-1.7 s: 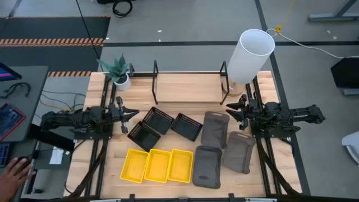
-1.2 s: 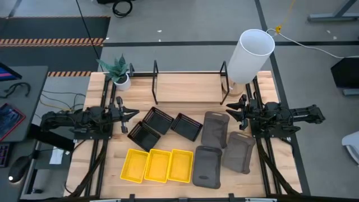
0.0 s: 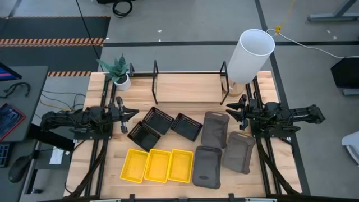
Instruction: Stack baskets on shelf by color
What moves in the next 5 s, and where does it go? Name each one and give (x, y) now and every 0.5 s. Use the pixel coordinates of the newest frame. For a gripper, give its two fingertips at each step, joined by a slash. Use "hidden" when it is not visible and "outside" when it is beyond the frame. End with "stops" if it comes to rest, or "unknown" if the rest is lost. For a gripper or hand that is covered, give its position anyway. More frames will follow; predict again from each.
yellow basket: (135, 166) (135, 166) (135, 166) (135, 166) (135, 166) (135, 166) (135, 166) (135, 166) (128, 171) (143, 164) (156, 160)
robot's left gripper: (139, 110)/(139, 111) (139, 127)/(139, 128) (135, 143)/(135, 143) (142, 152)/(142, 152) (138, 157)/(140, 162) (137, 173)/(138, 180) (133, 180)/(134, 189) (132, 180)/(133, 185) (132, 186)/(132, 186) (148, 180)/(148, 180) (156, 176)/(156, 177)

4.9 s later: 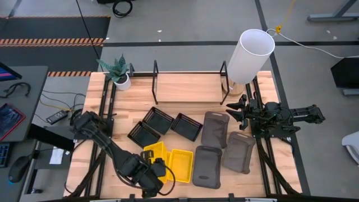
robot's left gripper: (156, 175)/(156, 175) (153, 177)/(153, 178) (153, 175)/(154, 179) (158, 174)/(159, 179) (166, 170)/(168, 175) (179, 174)/(180, 178) (177, 154)/(179, 159) (180, 144)/(180, 152) (182, 146)/(182, 153) (181, 148)/(181, 154) (180, 151)/(180, 154)

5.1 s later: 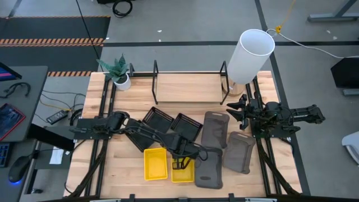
yellow basket: (183, 166) (178, 166) (171, 167) (159, 169) (158, 167) (157, 166) stops
robot's left gripper: (179, 152)/(180, 153) (176, 154)/(176, 154) (165, 152)/(165, 152) (153, 153)/(153, 153) (153, 150)/(153, 150) (155, 151)/(155, 153) (154, 147)/(155, 153) (163, 160)/(165, 166) (158, 174)/(161, 186) (158, 174)/(159, 184) (158, 176)/(159, 181)

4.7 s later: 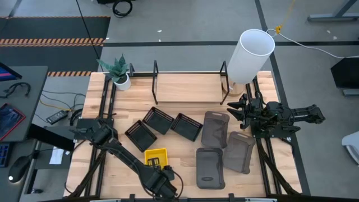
yellow basket: (155, 164) (156, 164) (166, 142) (175, 119) (184, 96) (188, 87) stops
yellow basket: (155, 164) (156, 164) (166, 143) (175, 119) (184, 96) (188, 88) stops
yellow basket: (156, 164) (156, 164) (166, 142) (175, 118) (184, 95) (188, 87) stops
robot's left gripper: (158, 174)/(159, 183) (158, 180)/(159, 181) (169, 163)/(169, 164) (180, 113)/(180, 114) (187, 97)/(187, 98) (187, 97)/(187, 98) (188, 93)/(189, 99) (188, 101)/(188, 106) (171, 123)/(172, 127) (161, 137)/(161, 140) (154, 142)/(155, 142)

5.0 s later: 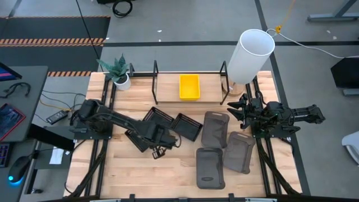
black basket: (141, 136) (141, 136) (141, 136) (141, 136) (141, 137) (142, 135) (147, 121) (155, 116) (154, 118) stops
robot's left gripper: (154, 142)/(155, 142) (151, 142)/(154, 145) (151, 142)/(155, 146) (150, 147)/(153, 150) (151, 148)/(153, 150) (150, 148)/(150, 149) (157, 130)/(157, 130) (165, 122)/(165, 122) (164, 126)/(164, 127) (162, 125)/(165, 127) (171, 120)/(176, 122)

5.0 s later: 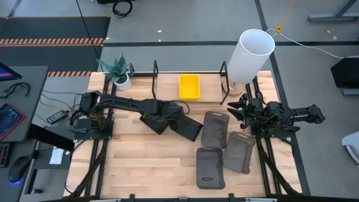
black basket: (155, 120) (155, 120) (155, 120) (154, 120) (154, 120) (154, 120) (154, 120) (154, 120) (155, 121) (156, 124) (156, 127)
black basket: (186, 127) (186, 128) (185, 129) (184, 130) (184, 127) (182, 125) (176, 128) (164, 121) (156, 120) (157, 124) (157, 127)
robot's left gripper: (171, 120)/(176, 122) (176, 116)/(180, 118) (176, 119)/(179, 122) (178, 121)/(178, 121) (180, 118)/(180, 119) (175, 112)/(175, 112) (170, 115)/(171, 115) (155, 105)/(155, 105) (150, 107)/(150, 108) (149, 113)/(150, 114) (147, 115)/(151, 118)

